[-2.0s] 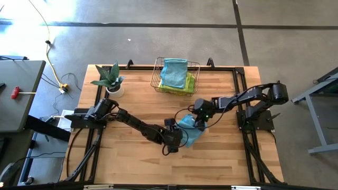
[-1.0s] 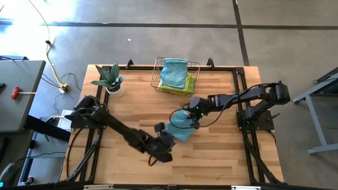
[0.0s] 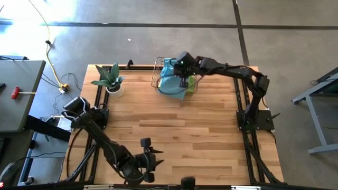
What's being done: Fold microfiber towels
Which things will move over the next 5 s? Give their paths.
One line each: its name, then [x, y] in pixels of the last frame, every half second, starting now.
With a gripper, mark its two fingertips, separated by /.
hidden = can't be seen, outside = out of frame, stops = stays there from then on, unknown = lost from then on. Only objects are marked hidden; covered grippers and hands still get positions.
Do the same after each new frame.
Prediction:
blue microfiber towel: [173, 84] [173, 80] [174, 76] stops
robot's left gripper: [163, 153]/[164, 160] [160, 147]/[161, 154] [157, 140]/[159, 146] [156, 137]/[158, 143] [146, 121]/[148, 127] [126, 113]/[127, 116] [125, 115]/[125, 116] [138, 125]/[138, 125] [142, 113]/[142, 113] [140, 106]/[140, 106] [144, 111]/[144, 111]
robot's right gripper: [177, 74]/[177, 74] [178, 67]/[178, 67] [175, 66]/[175, 65] [178, 59]/[179, 54] [187, 72]/[189, 67] [196, 91]/[196, 86] [206, 103]/[206, 98] [211, 107]/[211, 102] [211, 98]/[212, 93] stops

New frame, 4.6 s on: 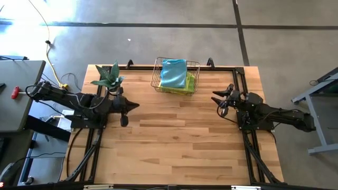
robot's left gripper: [140, 105]/[140, 105] [144, 108]/[144, 108] [142, 99]/[142, 99] [140, 98]/[140, 98] [139, 95]/[139, 95] [139, 95]/[139, 95] [135, 93]/[135, 93] [131, 90]/[131, 90] [127, 89]/[127, 89] stops

